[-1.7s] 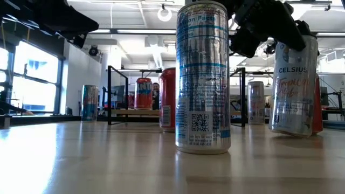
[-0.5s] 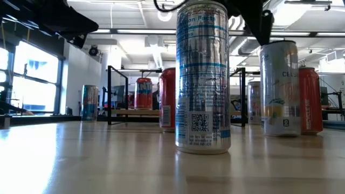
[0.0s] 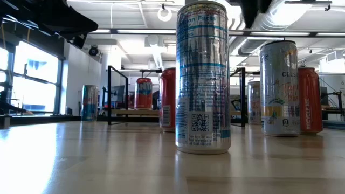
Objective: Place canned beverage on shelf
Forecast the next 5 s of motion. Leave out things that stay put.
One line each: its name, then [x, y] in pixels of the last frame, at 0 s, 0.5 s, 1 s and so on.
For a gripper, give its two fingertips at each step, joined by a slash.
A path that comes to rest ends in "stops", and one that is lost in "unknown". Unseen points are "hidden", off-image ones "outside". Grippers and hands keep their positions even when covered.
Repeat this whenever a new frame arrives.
robot's right gripper: [265, 17]/[251, 30] [282, 39]/[267, 46] [271, 24]/[270, 34] outside [282, 0]/[279, 7] [274, 20]/[265, 30] [270, 23]/[263, 32] [293, 10]/[285, 23] [316, 22]/[313, 24] [296, 17]/[291, 28] [282, 41]/[274, 50]

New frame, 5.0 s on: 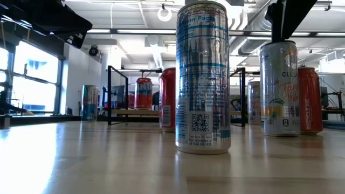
white Celsius can: [280, 88] hidden hidden hidden hidden hidden hidden hidden hidden hidden [175, 88]
robot's left gripper: [91, 25]/[91, 25] [90, 25]/[90, 25] [91, 26]/[91, 26] [94, 23]/[94, 23] [94, 23]/[94, 23] [96, 24]/[96, 24] [96, 24]/[96, 24] [95, 27]/[95, 27] [96, 25]/[96, 25] stops
robot's right gripper: [282, 41]/[274, 50] [281, 59]/[271, 66] [265, 47]/[261, 57] [199, 28]/[205, 36] [187, 72]/[193, 75] [186, 75]/[191, 77] [180, 75]/[186, 77] [187, 54]/[192, 57] [197, 77]/[197, 77] [190, 96]/[190, 96] [179, 88]/[179, 88]

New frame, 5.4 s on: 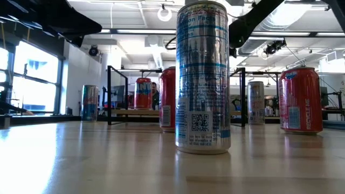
white Celsius can: [174, 88] [171, 89] [168, 89] stops
robot's left gripper: [101, 27]/[101, 27] [104, 33]/[104, 33] [105, 34]/[105, 34] [105, 34]/[105, 34] [104, 35]/[104, 35] [104, 35]/[104, 35] [104, 36]/[104, 36] [105, 35]/[105, 35] [107, 38]/[107, 38] [110, 41]/[110, 41] [110, 41]/[110, 41]
robot's right gripper: [183, 97]/[183, 97] [176, 91]/[176, 91] [178, 99]/[178, 99] [173, 97]/[173, 97] [168, 87]/[168, 87] [169, 84]/[169, 84] [178, 85]/[178, 85] [175, 91]/[175, 91] [175, 89]/[175, 89] [175, 88]/[175, 88] [176, 92]/[176, 92]

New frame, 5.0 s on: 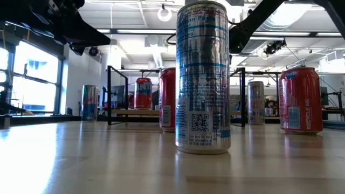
red soda can: [175, 100] [175, 100] [175, 100] [175, 100] [175, 100] [175, 100] [175, 100] [174, 98] [173, 95] [171, 92] hidden
robot's right gripper: [176, 92]/[176, 92] [175, 90]/[175, 90] [172, 85]/[172, 85] [170, 83]/[170, 83] [175, 69]/[175, 69] [192, 40]/[192, 40] [185, 50]/[181, 55] [186, 71]/[169, 72] [181, 81]/[164, 80] [174, 69]/[171, 73] [186, 62]/[192, 63]

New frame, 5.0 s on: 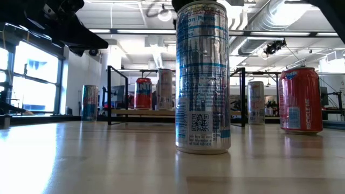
robot's left gripper: [108, 45]/[108, 45] [109, 42]/[109, 42] [109, 43]/[109, 43] [109, 46]/[109, 46] [110, 46]/[110, 46] [108, 43]/[108, 43] [107, 37]/[107, 37] stops
robot's right gripper: [186, 62]/[192, 63] [188, 79]/[193, 79] [188, 82]/[192, 81] [185, 82]/[190, 81] [183, 76]/[188, 74] [187, 64]/[187, 64] [191, 73]/[191, 73] [198, 92]/[198, 92] [192, 94]/[192, 94] [195, 93]/[195, 93] [190, 93]/[190, 93]

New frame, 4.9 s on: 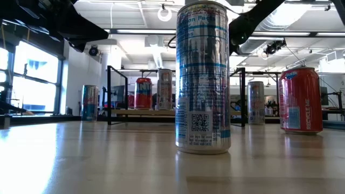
robot's left gripper: [108, 35]/[108, 35] [108, 35]/[108, 35] [108, 35]/[108, 35] [108, 35]/[108, 35] [111, 41]/[111, 41] [115, 40]/[115, 40] [117, 49]/[117, 49] [116, 49]/[116, 49] [111, 49]/[111, 49] [111, 48]/[111, 48] [109, 47]/[109, 47]
robot's right gripper: [190, 95]/[190, 95] [198, 95]/[198, 95] [191, 91]/[191, 91] [180, 70]/[180, 70] [178, 55]/[178, 55] outside outside outside/[225, 13] [198, 23]/[223, 45] [181, 7]/[205, 35] outside/[215, 28]

